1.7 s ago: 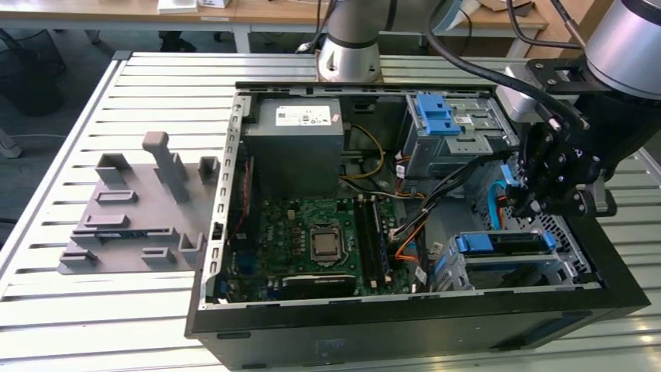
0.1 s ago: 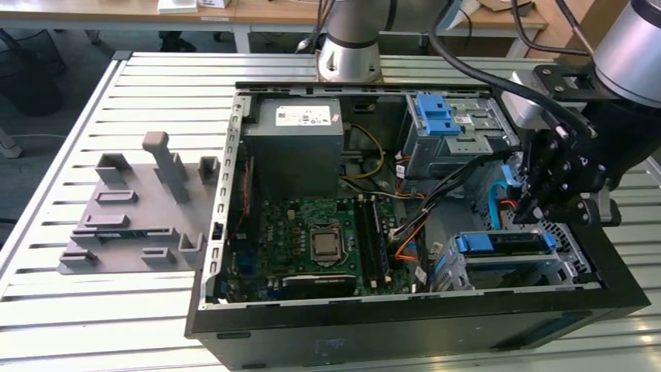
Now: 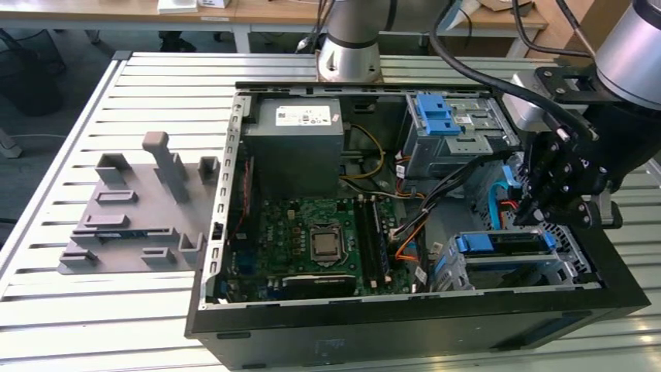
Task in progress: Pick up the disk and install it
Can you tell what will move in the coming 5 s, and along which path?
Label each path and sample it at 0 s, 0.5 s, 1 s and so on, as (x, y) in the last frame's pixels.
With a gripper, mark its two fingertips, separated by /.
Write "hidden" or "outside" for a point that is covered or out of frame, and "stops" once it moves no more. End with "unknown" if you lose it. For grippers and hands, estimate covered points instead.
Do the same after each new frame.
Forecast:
gripper: (527, 216)/(529, 221) (528, 220)/(531, 225) (531, 220)/(533, 225) (529, 223)/(532, 228) (529, 225)/(531, 230) stops

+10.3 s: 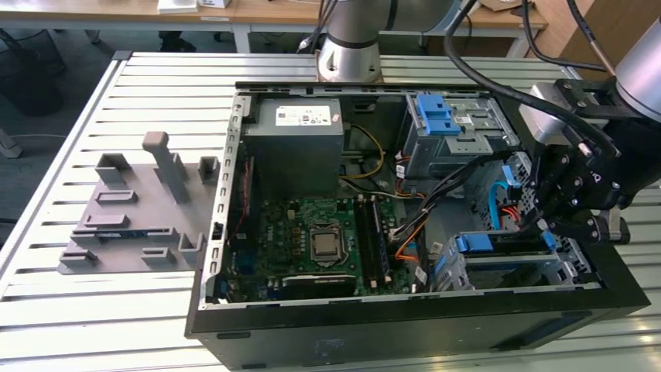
gripper: (531, 228)/(531, 229) (528, 228)/(528, 229) (530, 225)/(530, 226) (534, 221)/(534, 221) (527, 221)/(527, 222) (521, 221)/(521, 221) (525, 214)/(526, 215) (530, 207)/(530, 207) (527, 205)/(527, 206) (524, 200)/(524, 201) (521, 195)/(522, 195)

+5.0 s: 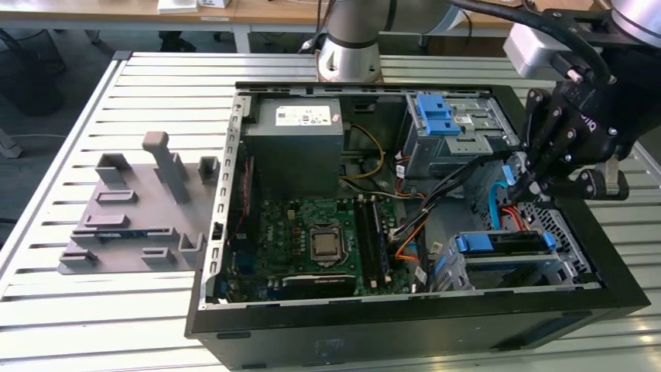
gripper: (521, 195)/(522, 195) (520, 189)/(520, 189) (518, 185)/(518, 186) (518, 186)/(519, 187) (518, 185)/(519, 188) (517, 183)/(519, 189) (516, 182)/(519, 189) (514, 180)/(520, 191) (513, 180)/(518, 192) (510, 183)/(515, 195) (507, 187)/(512, 198)

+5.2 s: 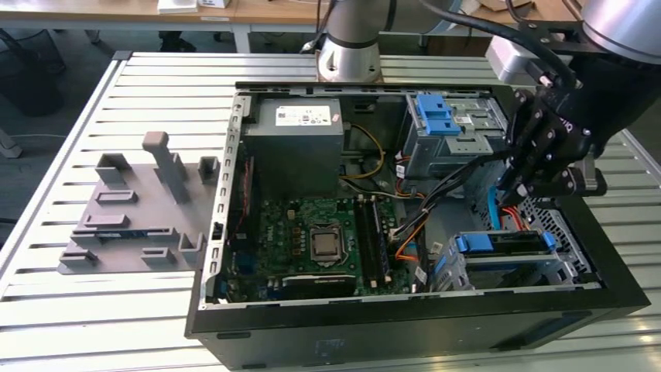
gripper: (506, 189)/(511, 200) (506, 194)/(508, 200) (504, 194)/(506, 198) (503, 191)/(504, 196) (504, 197)/(506, 201) (506, 206)/(508, 211) (506, 207)/(508, 212) (507, 211)/(509, 216) (509, 221)/(510, 226) stops

